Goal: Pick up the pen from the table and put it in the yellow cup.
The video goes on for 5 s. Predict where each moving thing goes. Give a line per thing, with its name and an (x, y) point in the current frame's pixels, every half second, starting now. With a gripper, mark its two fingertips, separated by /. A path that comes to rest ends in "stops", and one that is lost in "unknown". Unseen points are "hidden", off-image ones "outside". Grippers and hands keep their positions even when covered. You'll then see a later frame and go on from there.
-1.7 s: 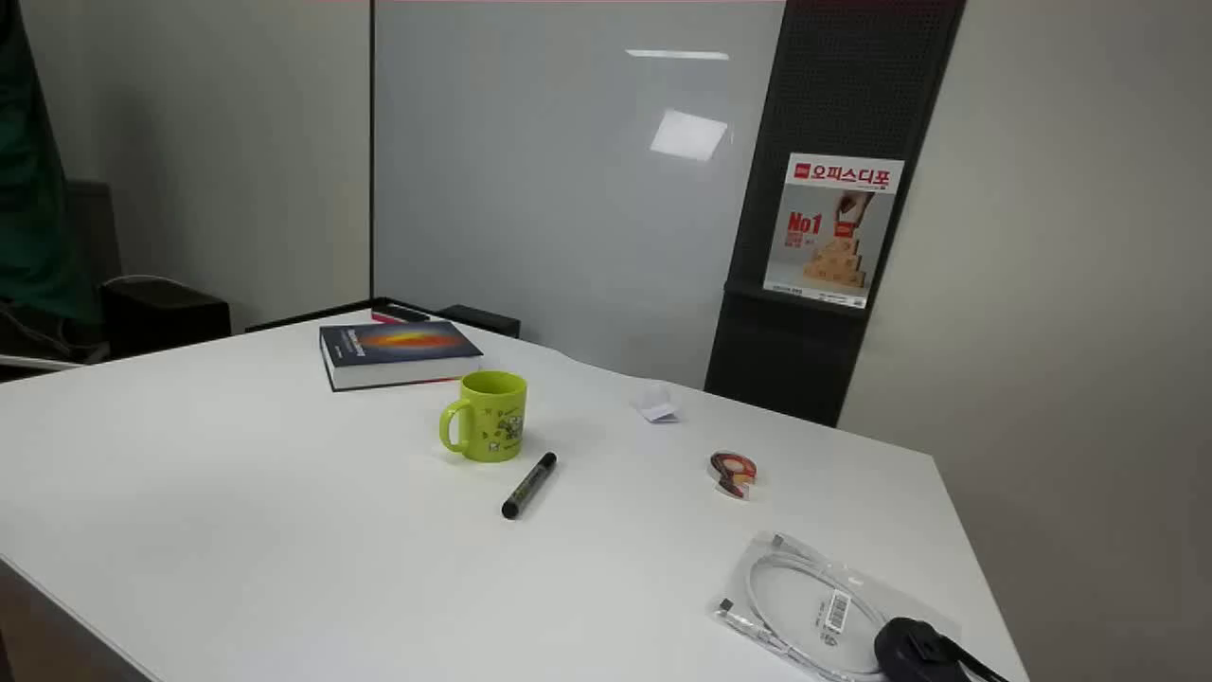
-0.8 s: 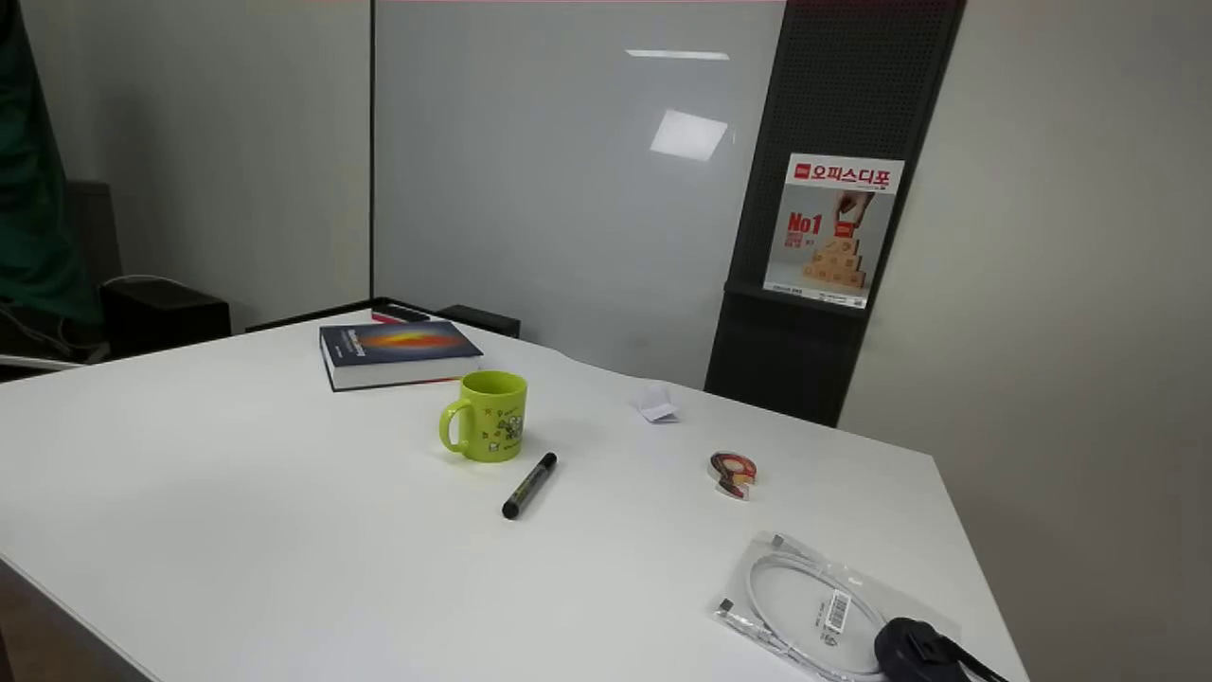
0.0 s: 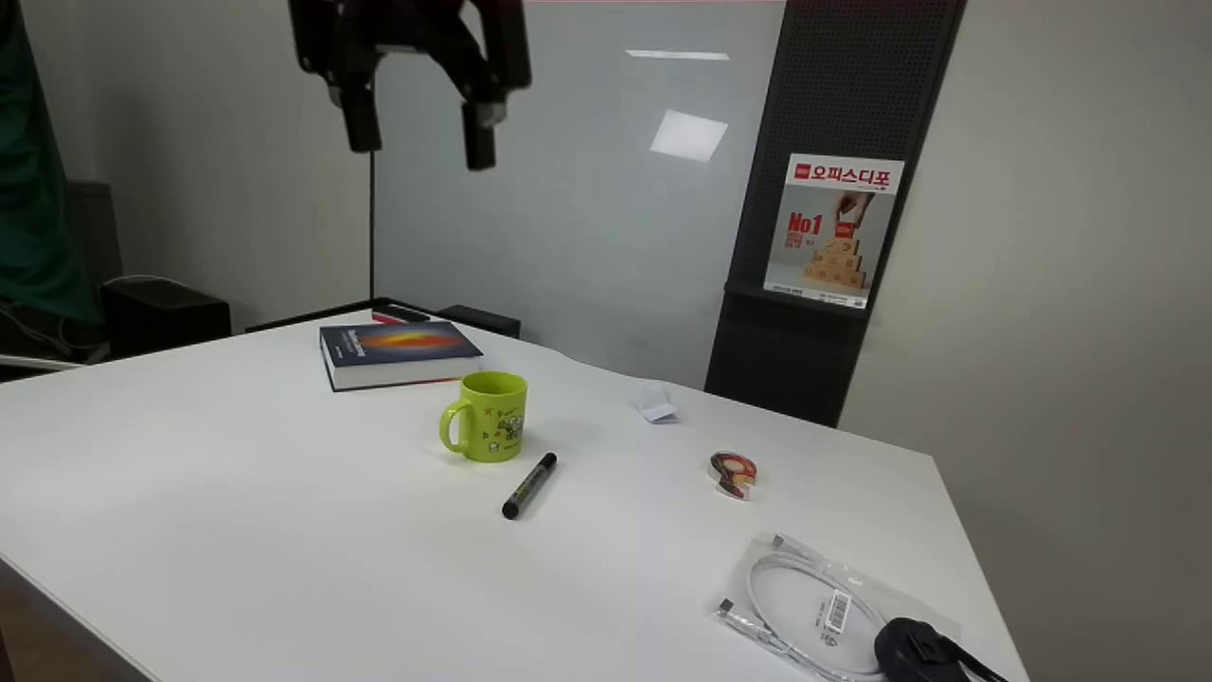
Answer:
gripper: (484, 166)/(378, 150) (548, 266)/(442, 244) (558, 262)/(461, 247) (559, 358)/(473, 339) (588, 405)/(510, 391) (582, 423)/(509, 410) (563, 422)/(493, 406) (564, 435)/(493, 422) (556, 473)/(483, 460) (556, 497)/(484, 482) (565, 496)/(495, 481)

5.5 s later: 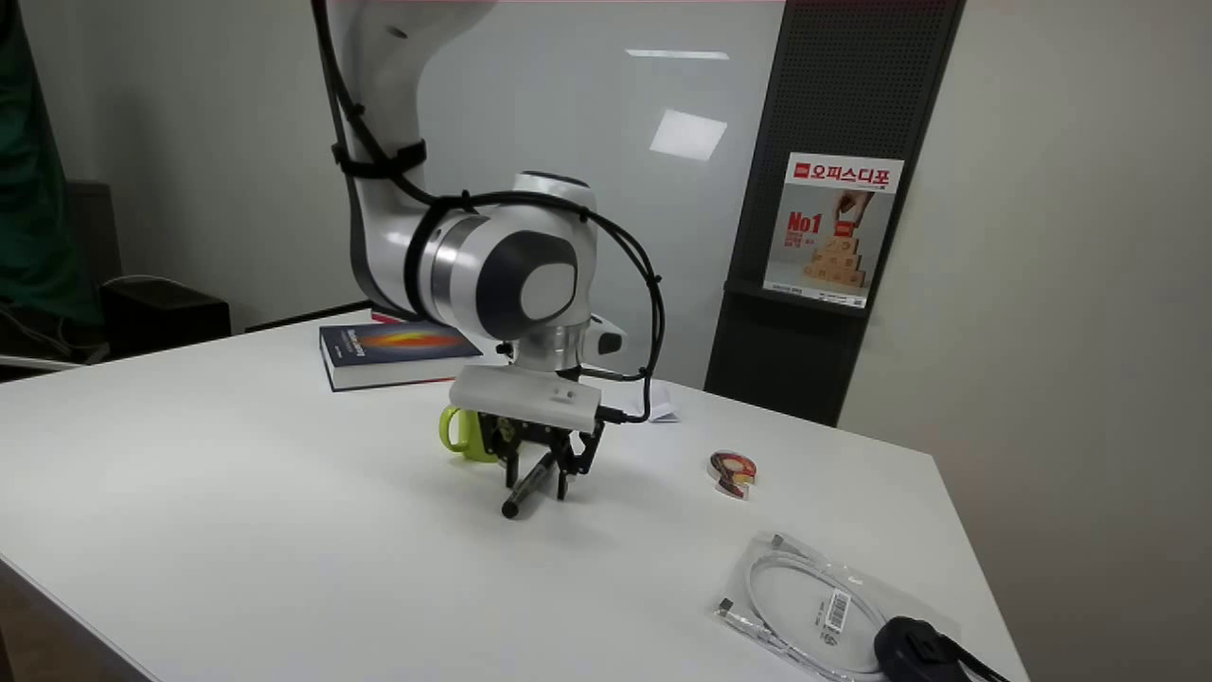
black marker pen: (530, 485) (534, 481) (542, 450) (539, 365) (517, 306) (495, 305) (478, 325) (483, 335) (491, 348) (484, 354) (480, 361)
gripper: (562, 493)/(514, 484) (548, 489)/(533, 486) (549, 467)/(533, 464) (555, 374)/(538, 370) (515, 305)/(497, 300) (509, 315)/(492, 310) (486, 338)/(468, 332) (490, 345)/(473, 340) (501, 361)/(485, 357) (491, 364)/(476, 360) (486, 373)/(471, 369)

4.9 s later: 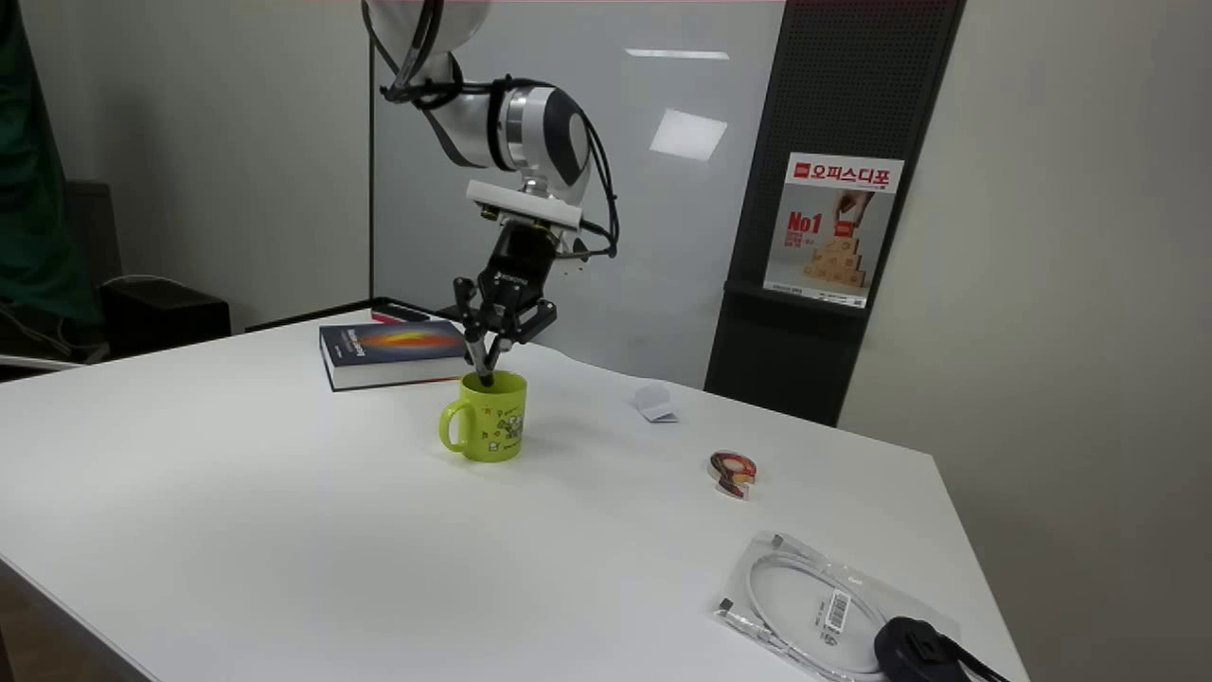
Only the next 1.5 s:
black marker pen: (479, 358) (482, 378) (485, 402) (485, 402)
gripper: (486, 370)/(471, 365) (499, 379)/(468, 369) (544, 331)/(483, 318) (574, 237)/(512, 238)

